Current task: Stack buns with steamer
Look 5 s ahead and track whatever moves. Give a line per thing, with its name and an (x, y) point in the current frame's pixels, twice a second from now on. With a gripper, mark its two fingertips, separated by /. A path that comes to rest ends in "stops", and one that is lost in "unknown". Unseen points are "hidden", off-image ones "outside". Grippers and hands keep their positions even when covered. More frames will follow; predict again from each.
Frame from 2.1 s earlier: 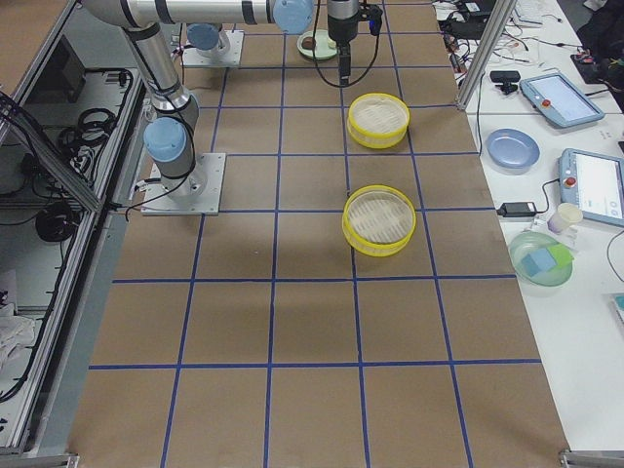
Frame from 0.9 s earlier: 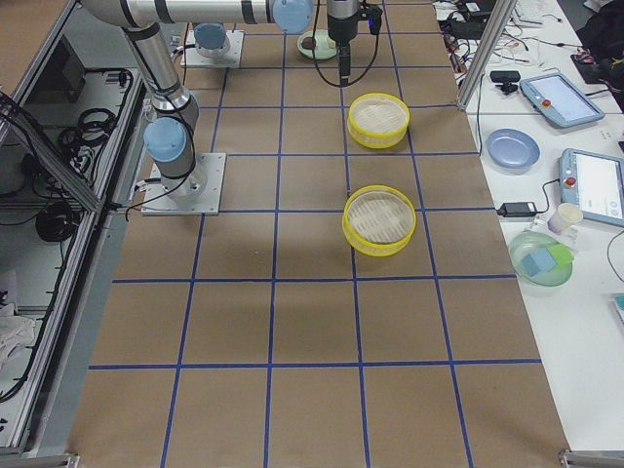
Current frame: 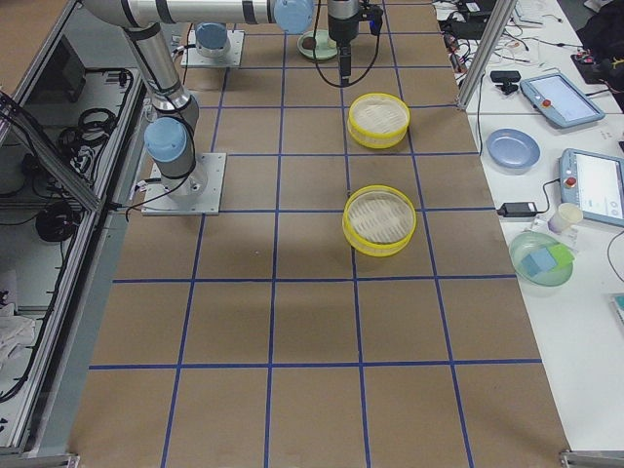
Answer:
white bun: hidden hidden hidden hidden (367, 45) (374, 65) (376, 84) (375, 99) (370, 106) stops
robot's left gripper: (332, 19)/(336, 30) (330, 32)/(334, 43) (334, 39)/(336, 43) (349, 34)/(350, 35) (370, 43)/(371, 44) (382, 66)/(383, 66) (384, 84)/(386, 84) (378, 97)/(383, 96) (373, 91)/(389, 90) (380, 74)/(393, 72) (371, 36)/(378, 42)
robot's right gripper: (342, 65)/(344, 84) (342, 65)/(344, 85) (342, 66)/(344, 85) (342, 66)/(344, 85) (343, 68)/(347, 88) (353, 97)/(356, 120) (360, 163)/(363, 189) (372, 217)/(378, 245) (381, 235)/(388, 263) (383, 231)/(391, 257) (381, 237)/(386, 255)

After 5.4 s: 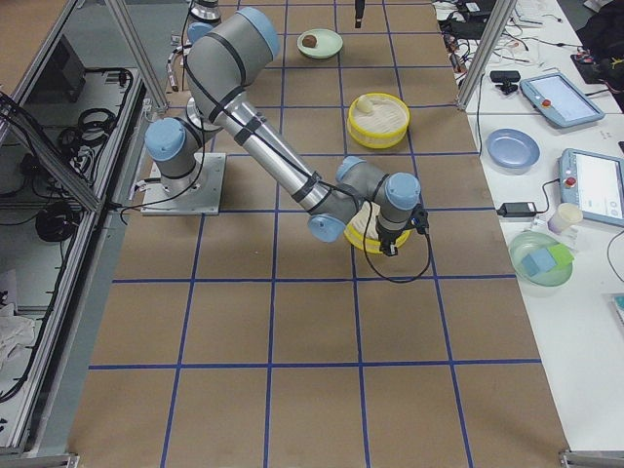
yellow steamer basket: (378, 219) (379, 214) (380, 196) (384, 147) (387, 112) (385, 110) stops
brown bun: (309, 41) (309, 41) (309, 41) (309, 41) (311, 39) (319, 32) (326, 25) (338, 13) hidden hidden hidden
robot's left gripper: (357, 20)/(358, 29) (333, 20)/(329, 28) (317, 25)/(314, 32) (314, 32)/(311, 38) (313, 37)/(311, 42) (314, 41)/(314, 42) (329, 25)/(329, 25) (342, 12)/(342, 13) outside outside (354, 3)/(354, 4)
robot's right gripper: (381, 245)/(383, 250) (383, 245)/(384, 247) (390, 228)/(390, 230) (392, 174)/(392, 176) (384, 125)/(383, 127) (374, 121)/(373, 123) stops

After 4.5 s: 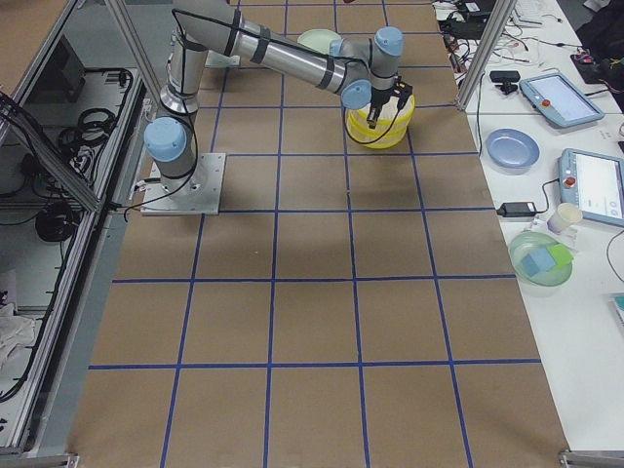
brown bun: hidden hidden hidden (352, 14) (352, 14) (353, 14) (354, 15) (355, 16) hidden hidden (374, 73)
robot's left gripper: outside (354, 4)/(355, 5) (355, 11)/(356, 11) (355, 12)/(356, 13) (355, 12)/(356, 13) (355, 12)/(356, 13) (356, 13)/(357, 14) (357, 14)/(358, 15) (358, 23)/(359, 23) (370, 51)/(371, 50) (379, 73)/(381, 73)
robot's right gripper: (373, 126)/(372, 127) (372, 122)/(371, 124) (373, 122)/(371, 125) (375, 124)/(374, 128) (379, 121)/(374, 135) (380, 121)/(375, 137) (381, 125)/(376, 141) (382, 111)/(376, 128) (356, 74)/(349, 92) (332, 56)/(329, 75) (330, 58)/(329, 77)

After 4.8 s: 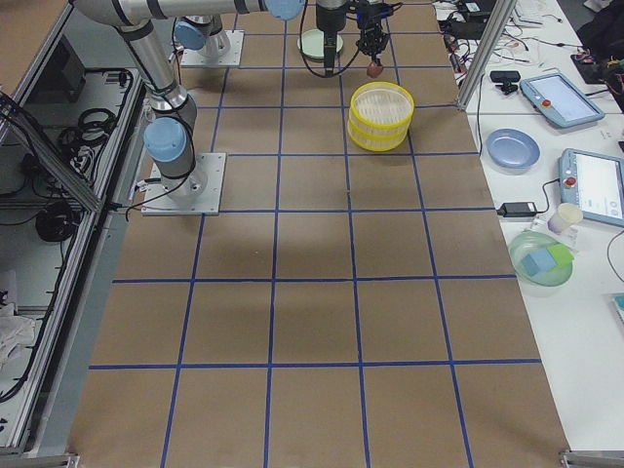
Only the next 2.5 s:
brown bun: (374, 69) (373, 80) (373, 88) (375, 95) stops
robot's left gripper: (377, 66)/(378, 66) (379, 82)/(385, 81) (372, 78)/(393, 73) (378, 63)/(396, 58) (370, 18)/(379, 26) outside

